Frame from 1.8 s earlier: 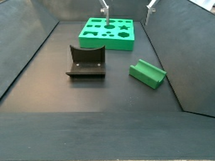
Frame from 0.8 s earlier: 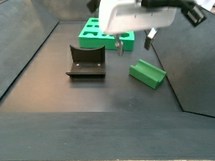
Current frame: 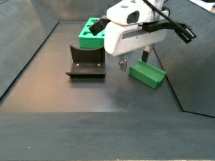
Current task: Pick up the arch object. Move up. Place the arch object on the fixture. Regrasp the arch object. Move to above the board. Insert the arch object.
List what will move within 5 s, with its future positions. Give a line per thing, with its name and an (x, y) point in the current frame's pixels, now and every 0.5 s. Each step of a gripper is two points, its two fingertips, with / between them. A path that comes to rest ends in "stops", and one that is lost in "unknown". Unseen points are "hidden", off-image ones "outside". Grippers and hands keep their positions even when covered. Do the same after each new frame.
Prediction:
green arch block: (147, 74) (149, 72) (147, 75) (147, 75) (147, 75) (147, 75) (147, 75) (147, 75) (150, 64) (152, 54) (157, 37)
gripper: (124, 69)/(142, 62) (129, 71)/(145, 61) (130, 70)/(144, 60) (131, 73)/(143, 62) (130, 80)/(143, 69) (134, 77)/(140, 72) (134, 77)/(140, 72) (135, 76)/(141, 71) (137, 67)/(143, 62) (138, 58)/(144, 53) (141, 42)/(148, 38)

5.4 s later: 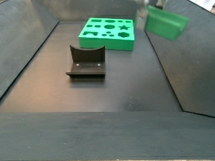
green arch block: (161, 22) (145, 12) (127, 5) (112, 8) (99, 15) (89, 18) (87, 27) (89, 46) (87, 52) (86, 57) (86, 57)
gripper: (144, 28)/(151, 24) (126, 14)/(138, 13) (113, 8)/(127, 8) (101, 6)/(115, 6) (90, 16)/(103, 16) (82, 15)/(95, 16) (80, 17)/(93, 17) (82, 39)/(93, 39) (81, 51)/(92, 51) (77, 51)/(96, 51) (71, 39)/(97, 39)

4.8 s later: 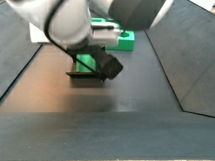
gripper: (73, 45)/(97, 45) (69, 27)/(96, 28) (69, 9)/(97, 8) (70, 5)/(98, 3) (70, 7)/(98, 4) (70, 7)/(99, 4) (70, 6)/(100, 4) (70, 4)/(100, 2) (72, 13)/(102, 10) (75, 36)/(102, 34) (77, 51)/(101, 50)

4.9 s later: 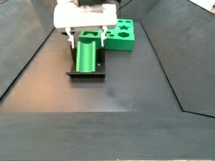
green arch block: (86, 57) (86, 57) (87, 56) (91, 40) (95, 24) (99, 12) (104, 0) hidden hidden hidden hidden
gripper: (76, 48)/(101, 47) (76, 54)/(100, 53) (83, 54)/(94, 53) (86, 40)/(98, 40) (89, 21)/(102, 20) outside outside outside outside outside outside

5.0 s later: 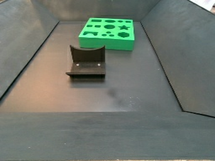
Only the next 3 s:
green arch block: hidden (99, 2) (95, 10) (92, 17) (90, 22) (88, 26) (89, 31)
gripper: outside outside (85, 10)/(94, 11) (83, 16)/(92, 16) (85, 17)/(94, 17) (83, 21)/(92, 22) (84, 29)/(93, 30)

